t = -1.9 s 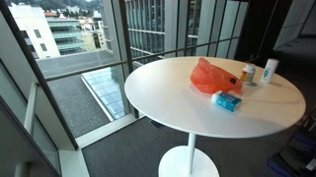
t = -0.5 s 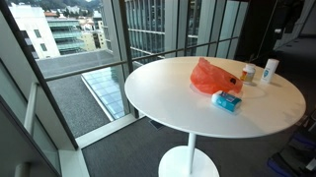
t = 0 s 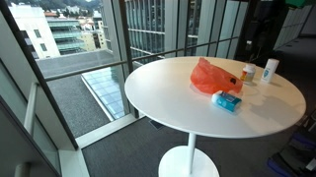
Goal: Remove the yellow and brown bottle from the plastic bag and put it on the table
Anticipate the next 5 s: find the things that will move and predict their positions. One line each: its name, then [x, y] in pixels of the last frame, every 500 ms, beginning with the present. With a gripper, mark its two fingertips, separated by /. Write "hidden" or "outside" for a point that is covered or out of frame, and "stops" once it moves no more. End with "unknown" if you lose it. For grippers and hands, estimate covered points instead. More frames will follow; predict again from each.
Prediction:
gripper: [261, 47]/[249, 51] [258, 48]/[247, 52] [248, 58]/[237, 63] [238, 66]/[226, 71] [230, 70]/[217, 73] [224, 74]/[211, 77] [224, 75]/[211, 78] [226, 74]/[214, 77] [230, 73]/[217, 77] [232, 76]/[219, 79] [232, 78]/[219, 81]

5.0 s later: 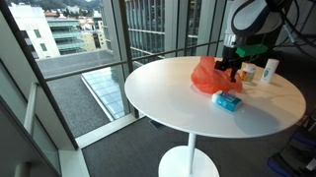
yellow and brown bottle: [225, 79] [223, 79] [221, 78] [219, 78] [217, 76] [218, 74] [225, 70] [237, 67] [247, 66] [253, 68] [256, 77]
orange plastic bag: [215, 77] [212, 77] [210, 77] [208, 77] stops
gripper: [232, 78]/[219, 81] [230, 79]/[217, 82] [227, 81]/[218, 83] [226, 81]/[218, 83] [222, 79]/[215, 80] [222, 75]/[215, 76] [230, 72]/[224, 73] [245, 69]/[239, 70] [258, 65]/[251, 66] [262, 71]/[255, 71] [265, 79]/[257, 79]

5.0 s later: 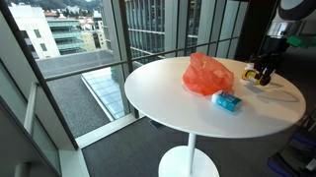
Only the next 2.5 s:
yellow and brown bottle: [256, 77] [256, 81] [255, 84] stops
gripper: [265, 79]/[257, 79] [264, 82]/[256, 83] [266, 78]/[252, 79] [262, 75]/[249, 76] [269, 58]/[258, 61] [287, 37]/[276, 40]

